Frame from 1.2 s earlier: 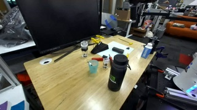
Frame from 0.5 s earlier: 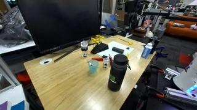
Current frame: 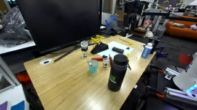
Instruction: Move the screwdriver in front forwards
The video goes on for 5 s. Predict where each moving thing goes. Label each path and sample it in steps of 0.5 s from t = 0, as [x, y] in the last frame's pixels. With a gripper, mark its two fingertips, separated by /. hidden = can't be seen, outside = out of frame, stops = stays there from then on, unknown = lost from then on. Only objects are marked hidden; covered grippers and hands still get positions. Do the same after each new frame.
gripper: [132, 31]/[127, 33] [129, 32]/[123, 35] [120, 45]/[113, 47] [119, 51]/[110, 52] [118, 52]/[109, 52] [118, 56]/[108, 56] [117, 60]/[108, 60] [118, 61]/[109, 62] [118, 62]/[109, 62] [117, 63]/[110, 63] [115, 63]/[112, 63]

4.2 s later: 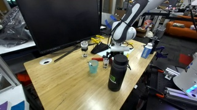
red-handled screwdriver: [111, 61] [112, 61] [112, 61] [112, 60] [114, 59] [122, 55] [127, 55] [129, 57] [132, 63] [131, 68] [130, 70]
gripper: [118, 62]/[109, 63] [116, 62]/[111, 63] [115, 63]/[112, 63] [115, 62]/[111, 63] [116, 58]/[112, 59] [123, 54]/[121, 56] [130, 56]/[129, 58] [129, 57]/[129, 58] [132, 62]/[133, 64] [132, 67]/[134, 69] [130, 72]/[132, 73]

